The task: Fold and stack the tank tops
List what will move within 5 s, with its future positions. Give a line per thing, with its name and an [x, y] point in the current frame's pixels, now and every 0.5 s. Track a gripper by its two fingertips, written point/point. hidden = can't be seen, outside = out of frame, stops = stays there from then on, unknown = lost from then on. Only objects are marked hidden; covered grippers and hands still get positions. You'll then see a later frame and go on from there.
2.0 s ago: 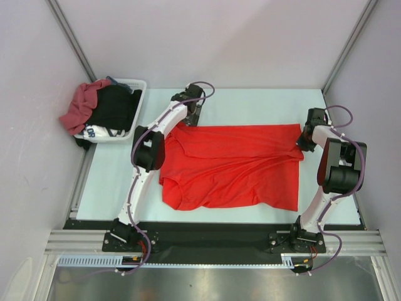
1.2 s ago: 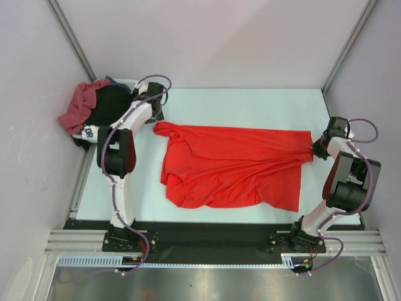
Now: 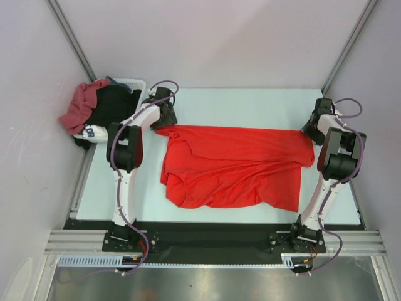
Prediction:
red tank top: [234, 166] [234, 164] [238, 153] stops
robot's left gripper: [157, 129]/[171, 125] [165, 121]/[165, 121] [160, 110]/[160, 110] [156, 117]/[172, 108] [157, 140]/[169, 136] [159, 159]/[167, 156] [162, 160]/[162, 160] [139, 137]/[143, 137] [139, 153]/[156, 149] [162, 168]/[178, 165] [171, 171]/[186, 169]
robot's right gripper: [307, 136]/[317, 144] [307, 130]/[307, 130] [306, 115]/[306, 115] [303, 112]/[314, 123] [291, 136]/[298, 142] [276, 149]/[283, 153] [276, 150]/[284, 154] [275, 151]/[283, 155] [284, 157]/[294, 163] [297, 177]/[304, 187] [304, 190]/[308, 201]

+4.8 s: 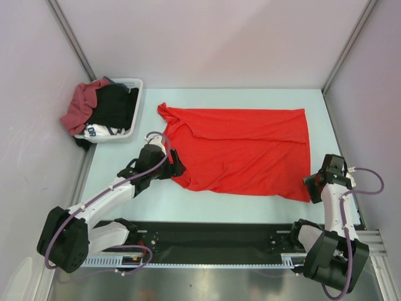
red tank top: [236, 151] [236, 151] [236, 151] [236, 151] [236, 151] [236, 145] [235, 138] [234, 135] [234, 132] stops
robot's left gripper: [169, 171]/[185, 168] [171, 174]/[187, 171] [175, 179]/[190, 176] [184, 188]/[193, 186] [188, 186]/[188, 186] [188, 171]/[188, 171] [189, 150]/[189, 150] [188, 135]/[188, 135] [186, 124]/[186, 124] [190, 121]/[190, 121] [173, 124]/[188, 118]
robot's right gripper: [306, 186]/[310, 196] [307, 193]/[308, 195] [310, 189]/[313, 198] [313, 193]/[313, 193] [315, 191]/[315, 191] [319, 175]/[319, 175] [318, 154]/[318, 154] [311, 137]/[311, 137] [309, 129]/[309, 129] [309, 122]/[309, 122] [306, 124]/[315, 136]

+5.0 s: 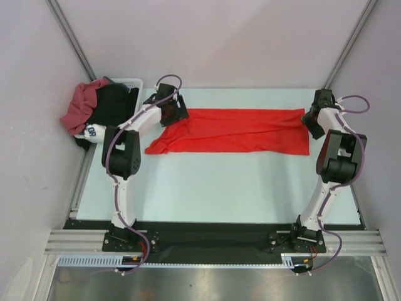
red tank top: [234, 130] [234, 130] [237, 134] [233, 137] [223, 140] [227, 145] [228, 147] [229, 147] [229, 146] [222, 150] [219, 158]
robot's left gripper: [173, 124]/[188, 118] [165, 143]/[182, 138] [158, 162]/[172, 155] [165, 126]/[166, 125] [176, 105]/[177, 104] [161, 109]/[174, 100] [158, 137]/[173, 128] [163, 131]/[177, 120] [177, 112]/[177, 112] [190, 101]/[190, 101] [203, 105]/[207, 101]
robot's right gripper: [306, 126]/[315, 137] [304, 147]/[308, 153] [306, 157]/[306, 157] [301, 180]/[301, 180] [265, 196]/[265, 196] [273, 185]/[285, 195] [291, 155]/[303, 163] [291, 165]/[305, 177] [294, 176]/[294, 176] [248, 213]/[248, 213] [243, 187]/[260, 194]

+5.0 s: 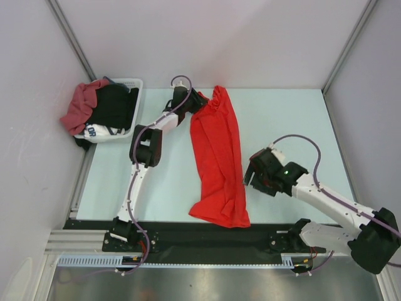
robot's left gripper: [203, 105]/[208, 101] [181, 110]/[191, 101] [187, 134]/[198, 127] [190, 127]/[197, 123] [196, 112]/[196, 112] [184, 106]/[193, 100] [171, 134]/[184, 127] [171, 175]/[185, 172] [181, 192]/[193, 190] [190, 203]/[196, 201] [192, 208]/[192, 208]
robot's right gripper: [245, 183]/[261, 189] [247, 135]/[257, 141] [238, 118]/[245, 122] [232, 119]/[235, 120] [239, 118]/[239, 118] [236, 108]/[243, 114] [242, 117]/[247, 119] [228, 120]/[233, 121] [222, 122]/[226, 123] [221, 121]/[223, 122] [221, 121]/[221, 121]

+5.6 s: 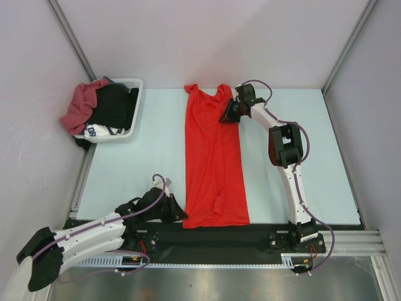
robot's right gripper: [220, 122]/[221, 122] [218, 118]/[221, 120] [218, 119]/[218, 119] [220, 113]/[226, 117] [225, 139]/[230, 140] [222, 201]/[230, 200] [209, 208]/[218, 205] [218, 211]/[218, 211] [235, 216]/[235, 216] [237, 218]/[245, 218] [252, 226]/[255, 226]

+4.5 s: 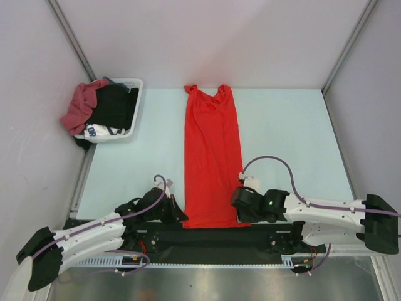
red tank top: [214, 159] [214, 159] [214, 159] [214, 159] [214, 159] [214, 157] [213, 155] [213, 147] [212, 137] [211, 129] [211, 127]
robot's left gripper: [186, 219]/[186, 219] [186, 219]/[186, 219] [184, 222]/[188, 220] [179, 226]/[187, 224] [180, 226]/[184, 225] [182, 226]/[182, 226] [182, 220]/[182, 220] [187, 192]/[187, 192] [186, 154]/[186, 154] [186, 129]/[186, 129] [189, 112]/[189, 112]
robot's right gripper: [238, 219]/[246, 218] [252, 226]/[255, 226] [247, 223]/[253, 223] [244, 222]/[252, 221] [243, 219]/[251, 219] [246, 222]/[246, 222] [245, 209]/[245, 209] [244, 182]/[244, 182] [236, 141]/[236, 141] [235, 114]/[235, 114] [238, 108]/[238, 108]

